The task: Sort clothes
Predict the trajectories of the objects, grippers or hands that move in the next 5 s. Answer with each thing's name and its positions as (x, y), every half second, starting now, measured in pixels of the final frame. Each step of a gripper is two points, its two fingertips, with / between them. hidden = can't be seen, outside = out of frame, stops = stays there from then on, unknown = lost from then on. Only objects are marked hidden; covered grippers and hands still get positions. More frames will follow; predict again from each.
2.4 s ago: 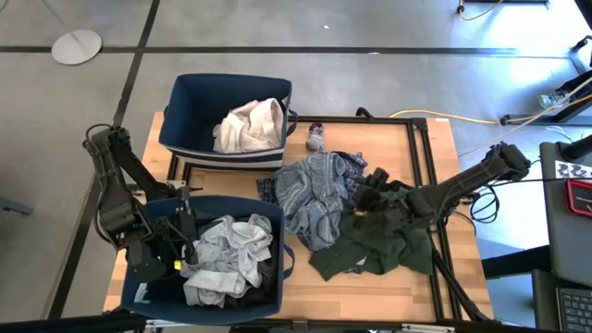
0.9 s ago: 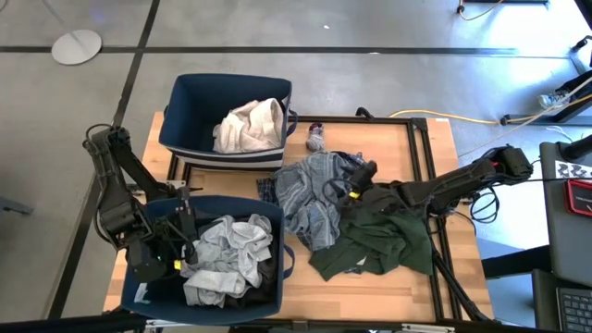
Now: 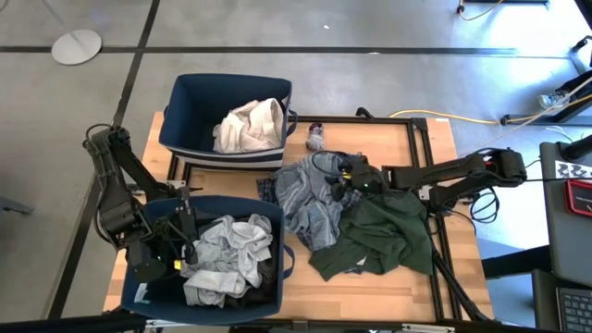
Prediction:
light blue striped garment: (313, 196) (313, 196) (312, 195) (311, 189) (306, 186) (289, 197) (276, 207) (279, 218) (277, 222) (274, 225) (272, 227)
left gripper: (216, 219)/(216, 225) (216, 219)/(216, 225) (216, 219)/(216, 225) (217, 219)/(217, 224) (219, 218)/(218, 224) (219, 218)/(218, 223) (220, 218)/(219, 224) (216, 221)/(216, 228) (217, 224)/(217, 231) (219, 228)/(219, 234) (221, 231)/(221, 237)
right gripper: (339, 177)/(331, 197) (331, 176)/(326, 195) (328, 179)/(327, 185) (326, 169)/(324, 174) (318, 164)/(317, 168) (286, 181)/(285, 186) (259, 198)/(259, 205) (251, 213)/(253, 225) (266, 215)/(268, 229) (287, 213)/(287, 230) (313, 212)/(310, 231)

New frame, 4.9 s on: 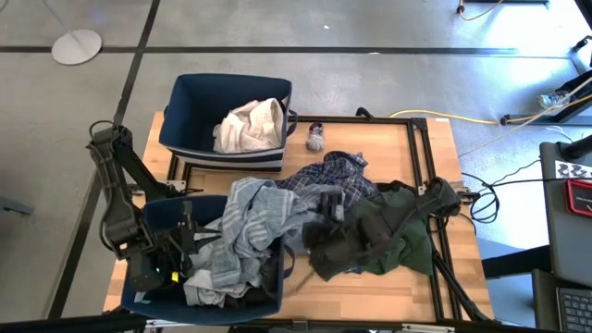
light blue striped garment: (272, 227) (273, 227) (273, 227) (272, 227) (272, 227) (272, 226) (269, 223) (262, 213) (256, 215) (243, 228) (237, 234)
left gripper: (221, 231)/(221, 237) (221, 231)/(221, 237) (222, 229)/(222, 235) (222, 230)/(222, 235) (222, 230)/(222, 235) (222, 230)/(222, 235) (222, 230)/(222, 235) (221, 229)/(221, 235) (219, 230)/(219, 236) (208, 221)/(208, 227) (203, 215)/(203, 221)
right gripper: (303, 211)/(303, 230) (338, 203)/(330, 225) (348, 194)/(337, 212) (334, 196)/(325, 215) (322, 198)/(314, 217) (318, 200)/(314, 211) (314, 194)/(311, 200) (301, 177)/(299, 182) (284, 185)/(283, 190) (255, 217)/(255, 222) (240, 233)/(242, 244)

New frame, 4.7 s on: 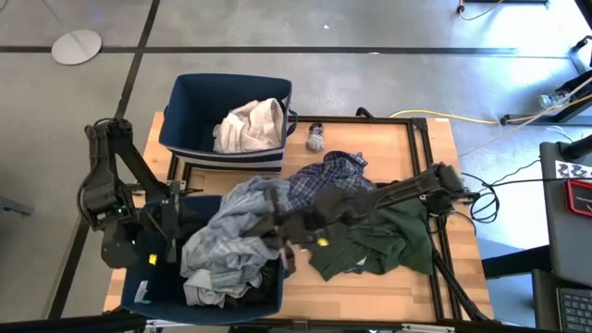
light blue striped garment: (238, 233) (237, 235) (238, 236) (241, 237) (244, 236) (244, 236) (240, 239) (234, 245) stops
left gripper: (203, 216)/(203, 222) (204, 215)/(204, 220) (204, 216)/(204, 221) (234, 239)/(234, 246) (243, 234)/(252, 255) (244, 241)/(252, 255) (239, 245)/(243, 251) (227, 245)/(228, 250) (240, 228)/(239, 234) (245, 207)/(242, 223) (242, 201)/(240, 217)
right gripper: (242, 232)/(243, 237) (238, 233)/(241, 249) (260, 232)/(264, 258) (314, 211)/(306, 235) (336, 201)/(323, 224) (337, 195)/(323, 218) stops

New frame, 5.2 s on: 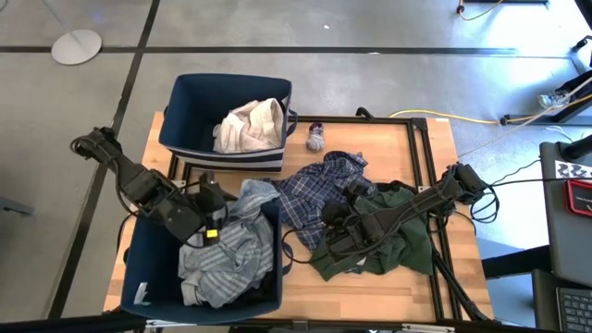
light blue striped garment: (231, 246) (231, 247) (231, 246) (231, 247) (231, 247) (231, 247) (231, 247) (231, 247) (232, 246) (231, 257) (229, 258)
left gripper: (240, 198)/(239, 215) (246, 197)/(244, 211) (245, 213)/(245, 217) (236, 227)/(236, 231) (232, 194)/(230, 203) (237, 187)/(237, 203) (237, 185)/(239, 200) (243, 195)/(244, 200) (242, 216)/(242, 220) (220, 247)/(220, 252) (215, 246)/(216, 251)

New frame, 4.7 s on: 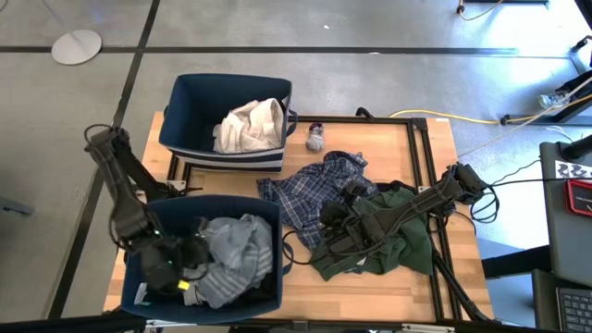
left gripper: (214, 253)/(214, 259) (216, 240)/(217, 246) (213, 227)/(213, 236) (213, 204)/(211, 223) (224, 199)/(221, 221) (226, 218)/(226, 234) (226, 216)/(225, 232) (222, 198)/(217, 220) (219, 187)/(212, 211) (220, 189)/(216, 210) (220, 190)/(217, 209)
right gripper: (334, 193)/(320, 216) (334, 193)/(320, 216) (334, 193)/(320, 216) (334, 193)/(320, 216) (332, 191)/(318, 214) (330, 189)/(317, 212) (331, 188)/(319, 210) (346, 190)/(333, 210) (360, 198)/(346, 215) (369, 212)/(352, 227) (371, 219)/(356, 232)

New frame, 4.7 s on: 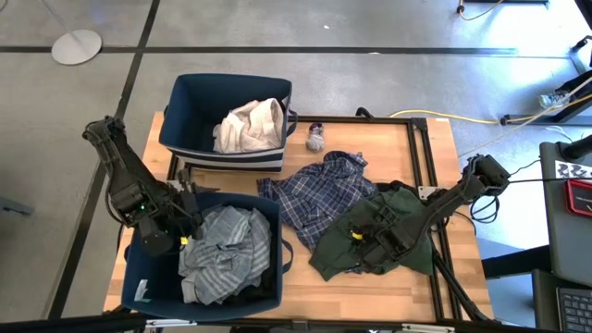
dark green garment: (376, 235) (376, 235) (376, 235) (376, 233) (370, 228) (348, 210) (324, 200) (298, 198) (285, 213) (253, 238) (249, 250)
left gripper: (220, 190)/(217, 209) (220, 190)/(217, 209) (220, 190)/(217, 209) (220, 190)/(217, 209) (220, 190)/(217, 209) (220, 190)/(217, 209) (218, 190)/(215, 211) (213, 190)/(210, 213) (204, 175)/(202, 189) (201, 178)/(201, 188) (204, 171)/(204, 188)
right gripper: (372, 217)/(354, 232) (371, 220)/(358, 231) (369, 222)/(361, 231) (367, 218)/(362, 223) (361, 202)/(357, 207) (352, 186)/(349, 190) (339, 177)/(337, 182) (322, 176)/(320, 182) (302, 175)/(301, 182) (253, 207)/(253, 213) (232, 219)/(234, 228)

